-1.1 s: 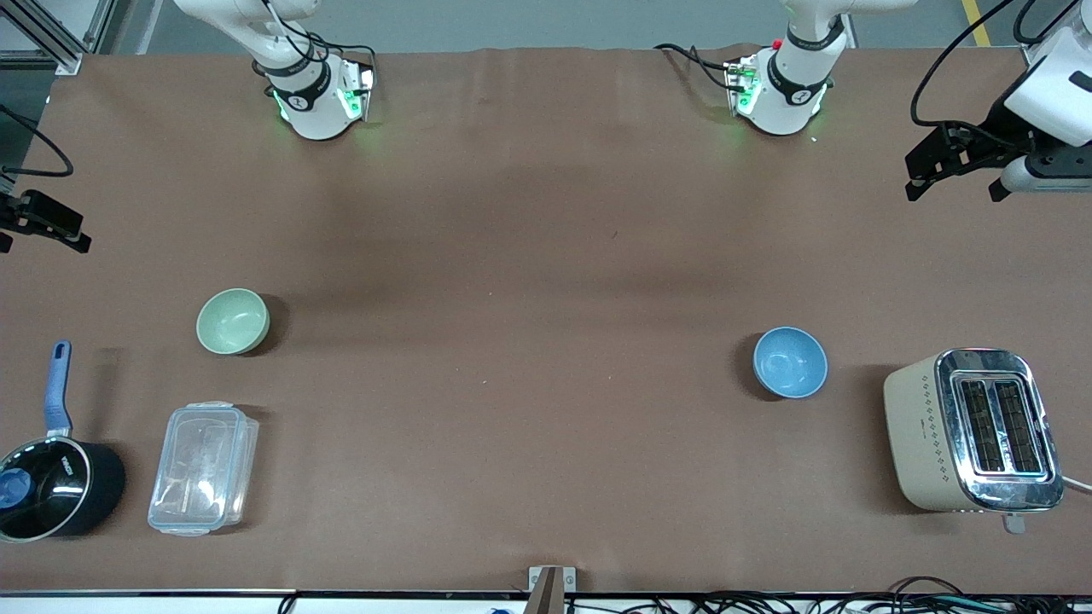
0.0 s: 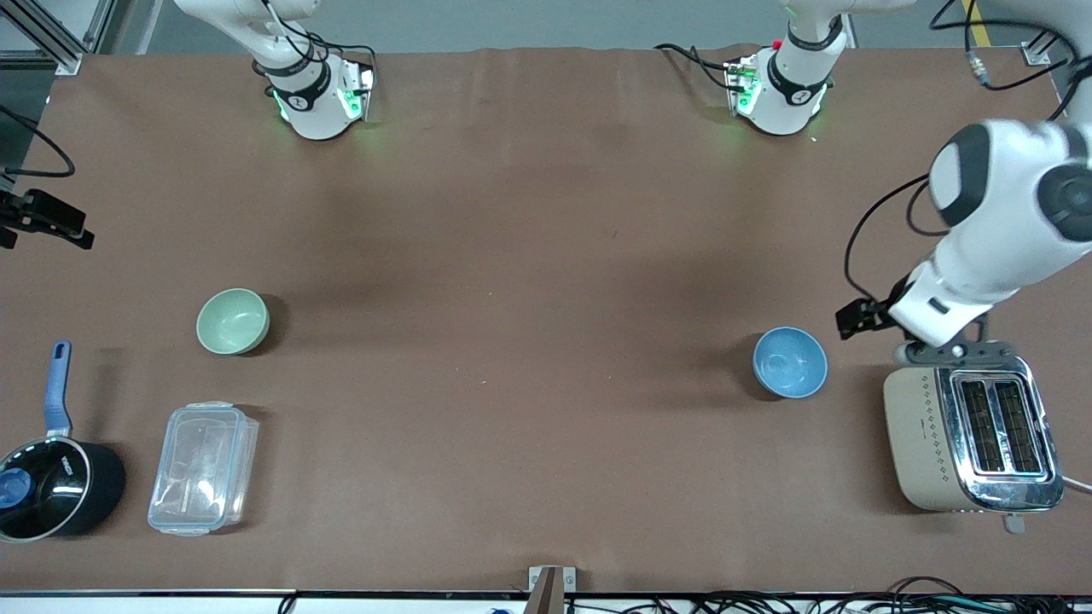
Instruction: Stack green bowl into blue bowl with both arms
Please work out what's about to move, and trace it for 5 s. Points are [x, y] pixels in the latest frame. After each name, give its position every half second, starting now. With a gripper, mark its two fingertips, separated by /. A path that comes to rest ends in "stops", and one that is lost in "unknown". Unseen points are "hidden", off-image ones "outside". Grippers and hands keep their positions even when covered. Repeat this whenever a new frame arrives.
blue bowl: [790, 363] [788, 364] [785, 365] [762, 360] [670, 339] [583, 318] [538, 307] stops
green bowl: [232, 322] [232, 322] [232, 322] [232, 322] [232, 322] [232, 322] [233, 322] [235, 323] [233, 328] [276, 333] [382, 338]
robot's left gripper: [845, 335]/[904, 334] [823, 369]/[870, 366] [804, 369]/[838, 367] [804, 370]/[807, 370] [731, 349]/[734, 349] [608, 312]/[611, 311] [563, 302]/[565, 301] [553, 314]/[583, 305] [640, 325]/[693, 306] [767, 322]/[832, 310] [886, 263]/[961, 261]
robot's right gripper: [19, 242]/[90, 243] [70, 262]/[128, 265] [116, 291]/[165, 292] [170, 312]/[212, 312] [185, 317]/[221, 318] [197, 320]/[218, 320] [203, 323]/[215, 323] [208, 323]/[210, 323] [205, 323]/[207, 323] [245, 332]/[247, 332] [352, 335]/[354, 336]

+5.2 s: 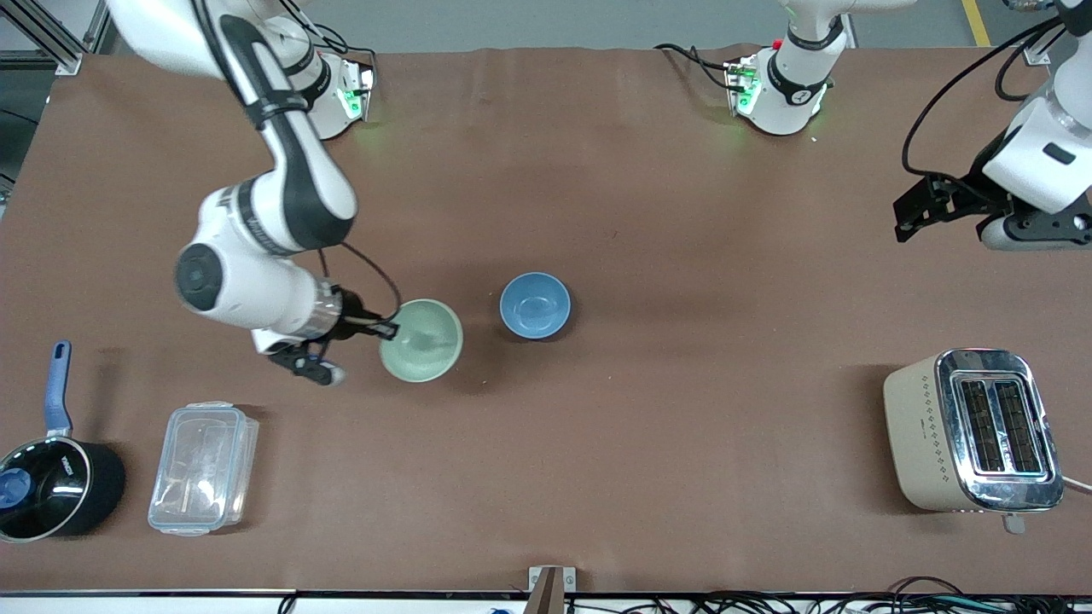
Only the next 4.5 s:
green bowl: [421, 339] [503, 316] [532, 301] stops
robot's left gripper: [900, 238]/[976, 237] [899, 219]/[974, 218] [894, 219]/[967, 219] [903, 220]/[976, 219] [906, 221]/[979, 219] [906, 220]/[979, 220] [906, 220]/[980, 221] [907, 217]/[981, 218] stops
robot's right gripper: [392, 329]/[394, 330] [478, 308]/[480, 309] [503, 296]/[505, 296] [503, 295]/[505, 295] [487, 297]/[508, 301] [398, 313]/[441, 325] [226, 324]/[274, 339] [118, 300]/[171, 313] [65, 264]/[124, 272] [30, 240]/[95, 244]

